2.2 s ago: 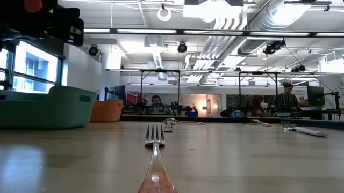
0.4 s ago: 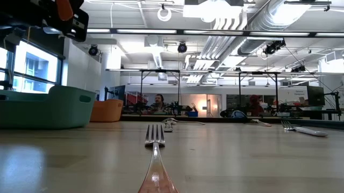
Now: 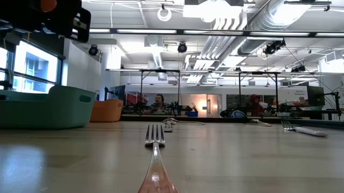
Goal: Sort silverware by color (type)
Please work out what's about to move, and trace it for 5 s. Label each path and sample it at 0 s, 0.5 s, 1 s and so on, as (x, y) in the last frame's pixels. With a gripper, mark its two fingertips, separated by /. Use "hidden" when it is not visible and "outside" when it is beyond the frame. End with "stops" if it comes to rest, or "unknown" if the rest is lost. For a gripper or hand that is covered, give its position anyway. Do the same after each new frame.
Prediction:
orange-handled utensil: (48, 2) (60, 3) (68, 4) (70, 6) (63, 8) (59, 8) (21, 14) hidden hidden hidden hidden
robot's left gripper: (75, 2)/outside (71, 0)/outside outside outside outside outside outside outside outside outside outside

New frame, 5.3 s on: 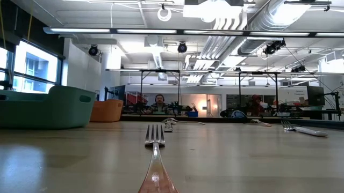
robot's left gripper: outside outside outside outside (106, 33)/(106, 33) (119, 54)/(119, 54) (138, 63)/(138, 63) (140, 72)/(140, 72) (138, 75)/(138, 75) stops
robot's right gripper: outside (103, 12)/(103, 12) (90, 44)/(90, 44) (95, 85)/(95, 85) (155, 61)/(155, 61) (172, 92)/(172, 92) (187, 110)/(188, 110) (180, 112)/(186, 113) (246, 119)/(249, 115) (262, 127)/(266, 123) (263, 126)/(264, 126)

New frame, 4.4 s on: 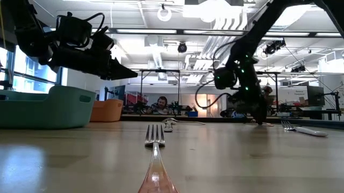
orange-handled fork: (262, 123) (261, 123) (253, 122) (248, 122) (248, 122) (248, 122) (248, 122) (250, 122) (254, 123) (257, 123) (257, 123)
robot's left gripper: (138, 75)/(138, 75) (138, 76)/(138, 76) (138, 76)/(138, 76) (130, 57)/(130, 57) (140, 53)/(139, 52) (139, 57)/(138, 56) (138, 59)/(137, 58) (138, 58)/(137, 57) (142, 52)/(141, 52) (144, 53)/(143, 52) (142, 49)/(141, 47)
robot's right gripper: (262, 125)/(265, 121) (263, 127)/(264, 127) (253, 108)/(253, 108) (192, 84)/(192, 84) (189, 78)/(189, 79) (239, 106)/(241, 103) (248, 119)/(248, 116) (251, 128)/(252, 126) (239, 111)/(239, 111) (225, 86)/(225, 86) (245, 106)/(247, 104)

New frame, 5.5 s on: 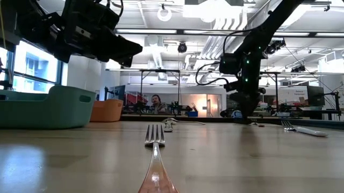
black-handled fork: (258, 123) (258, 123) (256, 123) (228, 111) (203, 94) (183, 72) (174, 65) (171, 69) (162, 65) (133, 67) (98, 85)
robot's left gripper: (142, 48)/(140, 47) (142, 49)/(141, 48) (144, 52)/(143, 51) (146, 55)/(146, 54) (147, 54)/(146, 54) (155, 65)/(152, 60) (175, 57)/(173, 49) (180, 55)/(179, 52) (175, 56)/(175, 56) (143, 60)/(143, 60) (112, 84)/(112, 84)
robot's right gripper: (245, 119)/(249, 117) (247, 127)/(251, 126) (244, 125)/(245, 124) (221, 112)/(221, 112) (186, 67)/(186, 67) (172, 44)/(172, 44) (172, 41)/(172, 41) (171, 40)/(171, 40) (173, 43)/(174, 44) (178, 49)/(181, 50) (170, 31)/(170, 32)

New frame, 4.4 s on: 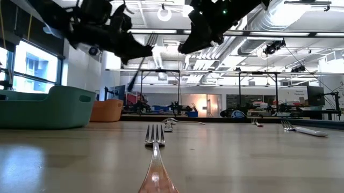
black-handled fork: (141, 62) (98, 85) hidden hidden hidden hidden hidden hidden hidden hidden hidden
robot's left gripper: (152, 54)/(152, 54) (114, 82)/(114, 82) (111, 95)/(111, 95) (110, 98)/(111, 99) (116, 99)/(116, 99) (123, 93)/(123, 93) (130, 73)/(130, 73) (127, 59)/(127, 59) (127, 56)/(127, 56) stops
robot's right gripper: (181, 52)/(183, 53) (170, 32)/(171, 32) (171, 31)/(171, 31) (171, 34)/(171, 34) (167, 58)/(167, 58) (170, 67)/(170, 67) (185, 90)/(185, 90) (192, 93)/(195, 93) (193, 109)/(197, 109) (189, 119)/(192, 119) (194, 124)/(195, 124)

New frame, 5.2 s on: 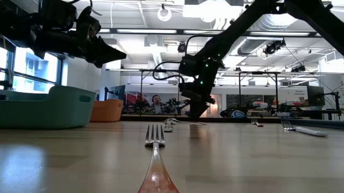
orange-handled fork: (185, 122) (186, 122) (183, 122) (183, 122) (184, 122) (179, 81) (175, 41) (174, 32) (174, 78) (163, 121) (168, 129)
robot's left gripper: (127, 56)/(127, 56) (127, 56)/(127, 56) (126, 60)/(126, 60) (125, 58)/(125, 58) (123, 59)/(123, 59) (122, 58)/(122, 58) (135, 28)/(133, 26) (166, 29)/(164, 17) (167, 23)/(168, 11) (168, 17)/(168, 17) (166, 28)/(166, 28)
robot's right gripper: (194, 124)/(196, 124) (193, 123)/(197, 123) (185, 117)/(188, 118) (188, 124)/(192, 124) (190, 125)/(190, 125) (185, 108)/(185, 108) (176, 49)/(176, 49) (176, 37)/(176, 37) (176, 37)/(176, 37) (176, 37)/(176, 37) (179, 53)/(179, 53)

